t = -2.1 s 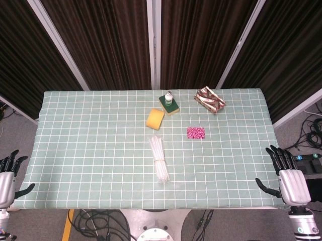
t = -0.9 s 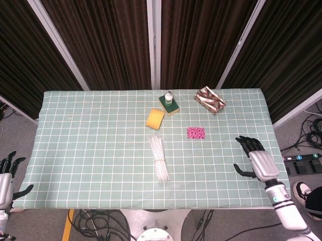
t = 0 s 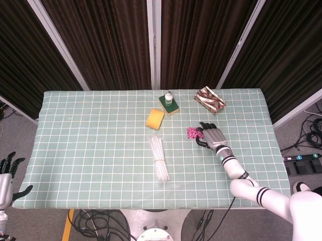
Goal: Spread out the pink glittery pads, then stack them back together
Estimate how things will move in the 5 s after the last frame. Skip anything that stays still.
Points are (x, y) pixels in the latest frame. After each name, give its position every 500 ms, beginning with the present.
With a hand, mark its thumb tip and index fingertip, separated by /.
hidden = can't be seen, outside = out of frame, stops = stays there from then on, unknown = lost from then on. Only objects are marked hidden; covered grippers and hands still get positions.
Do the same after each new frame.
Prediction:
pink glittery pad: (196, 133) (196, 133) (197, 138) (198, 145) (199, 145) (198, 146) (198, 150) (198, 154) (199, 159) (199, 162) (199, 163)
pink glittery pad: (196, 133) (196, 133) (196, 135) (196, 137) (196, 137) (196, 140) (197, 146) stops
right robot hand: (197, 137)/(197, 130) (195, 136)/(195, 129) (195, 142)/(195, 135) (199, 147)/(199, 139) (198, 141)/(199, 134) (194, 143)/(195, 135) (195, 150)/(196, 141) (197, 155)/(197, 146) (198, 162)/(197, 153) (201, 167)/(198, 157) (200, 164)/(198, 155)

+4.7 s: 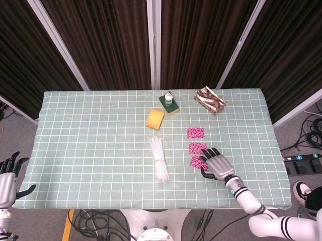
pink glittery pad: (196, 133) (196, 133) (196, 133) (196, 133) (196, 133) (196, 133) (196, 132) (196, 132) (197, 133) (201, 141) (206, 160)
right robot hand: (202, 167)/(199, 157) (198, 162)/(197, 154) (197, 165)/(195, 156) (197, 149)/(195, 136) (196, 140)/(194, 124) (194, 140)/(193, 124) (194, 139)/(194, 124) (195, 139)/(194, 125) (197, 139)/(195, 127) (202, 149)/(199, 135) (205, 167)/(205, 152)

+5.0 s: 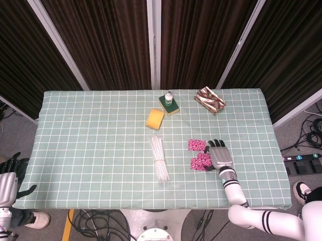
pink glittery pad: (197, 145) (197, 145) (197, 145) (197, 145) (197, 145) (197, 144) (198, 144) (199, 150) (197, 159) (196, 163) (197, 163)
pink glittery pad: (206, 160) (200, 163) (198, 164) stops
right robot hand: (205, 167)/(205, 152) (198, 169)/(200, 155) (197, 163)/(199, 148) (195, 154)/(197, 140) (193, 151)/(195, 138) (193, 150)/(195, 138) (194, 149)/(196, 138) (195, 155)/(198, 144) (193, 164)/(195, 152) (192, 168)/(194, 156) (193, 169)/(195, 157)

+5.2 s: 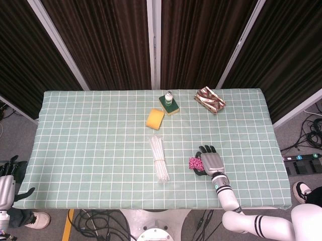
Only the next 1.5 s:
right robot hand: (194, 169)/(196, 157) (195, 170)/(197, 156) (213, 156)/(218, 135) (234, 160)/(242, 134)

